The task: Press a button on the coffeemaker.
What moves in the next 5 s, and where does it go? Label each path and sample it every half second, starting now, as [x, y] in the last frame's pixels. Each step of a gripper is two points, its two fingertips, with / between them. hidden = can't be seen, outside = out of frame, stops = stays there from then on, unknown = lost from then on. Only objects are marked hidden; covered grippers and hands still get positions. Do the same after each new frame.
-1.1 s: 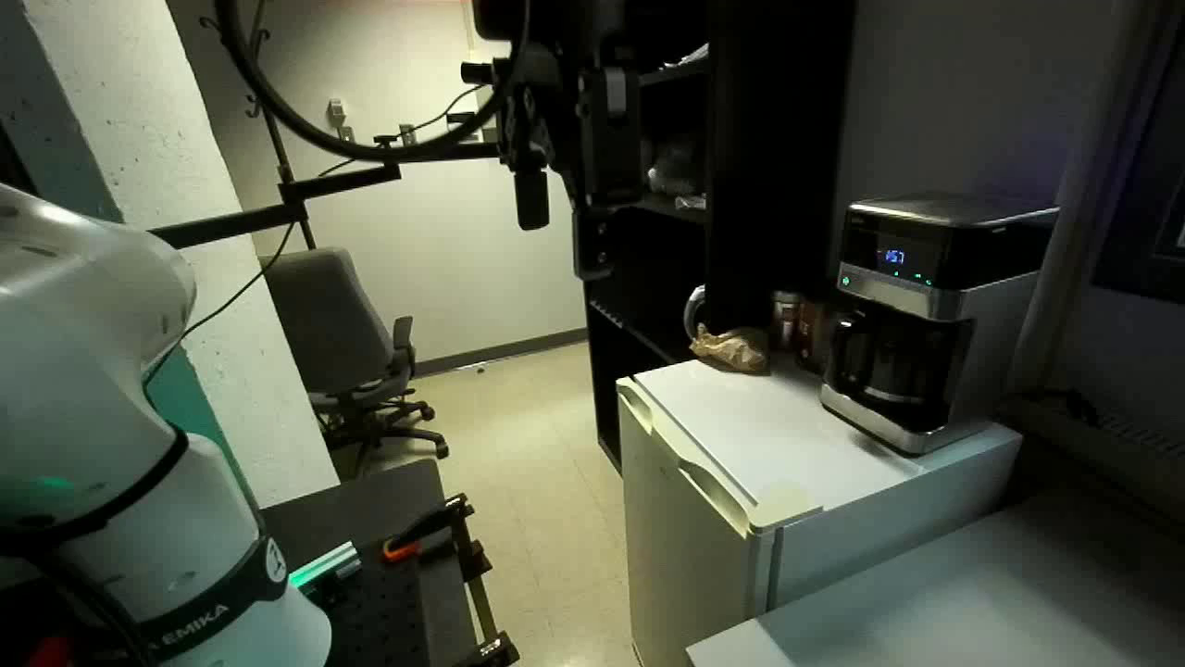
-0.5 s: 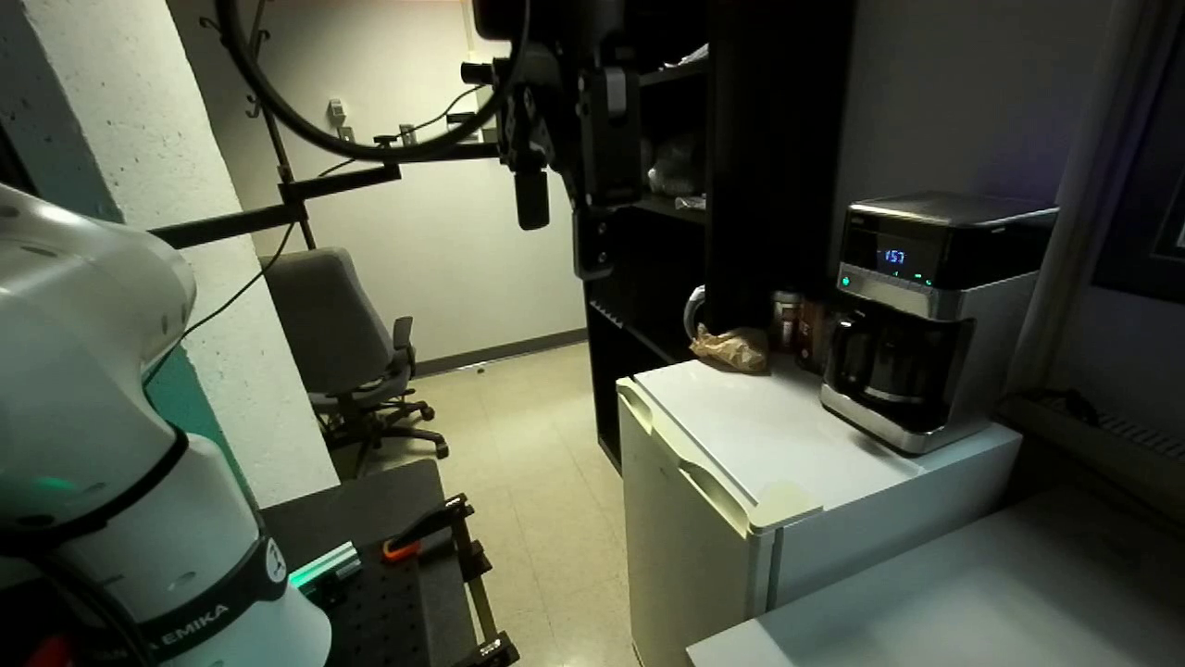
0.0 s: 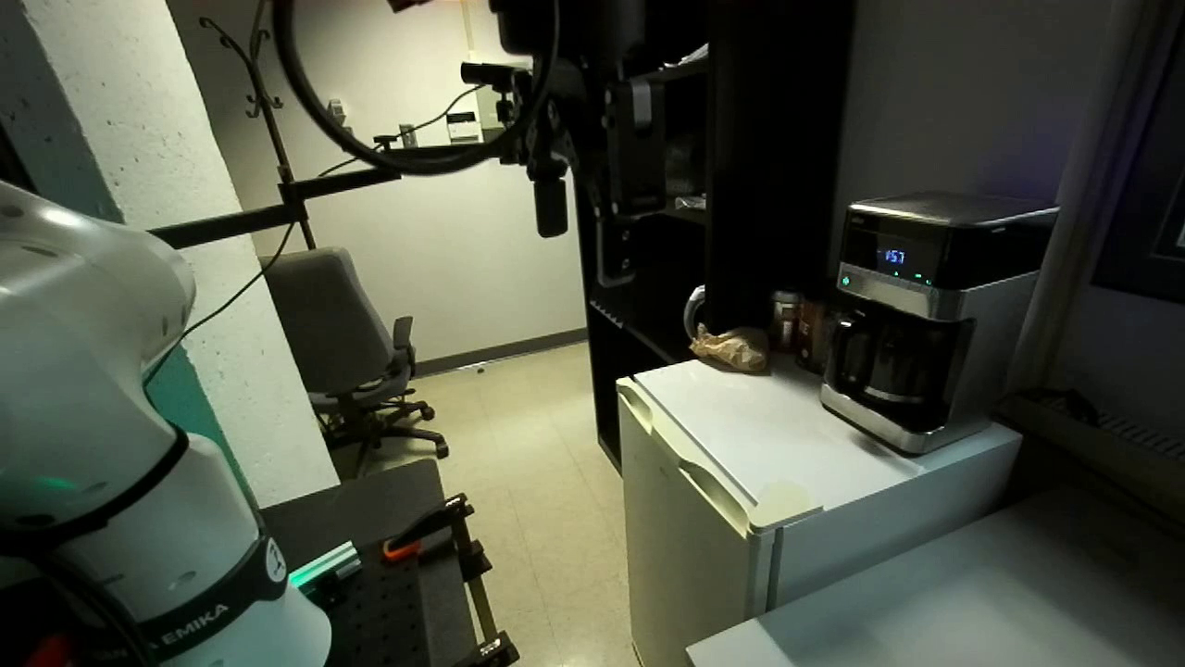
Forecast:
gripper: [616, 286]/[559, 243] [697, 304]/[637, 273] [774, 302]/[752, 297] [840, 290]/[839, 290] [873, 277]/[872, 277] [880, 264]/[879, 264] [892, 288]/[892, 289] [899, 297]/[898, 297] [912, 299]/[911, 300] [923, 292]/[923, 292] [923, 289]/[923, 289]

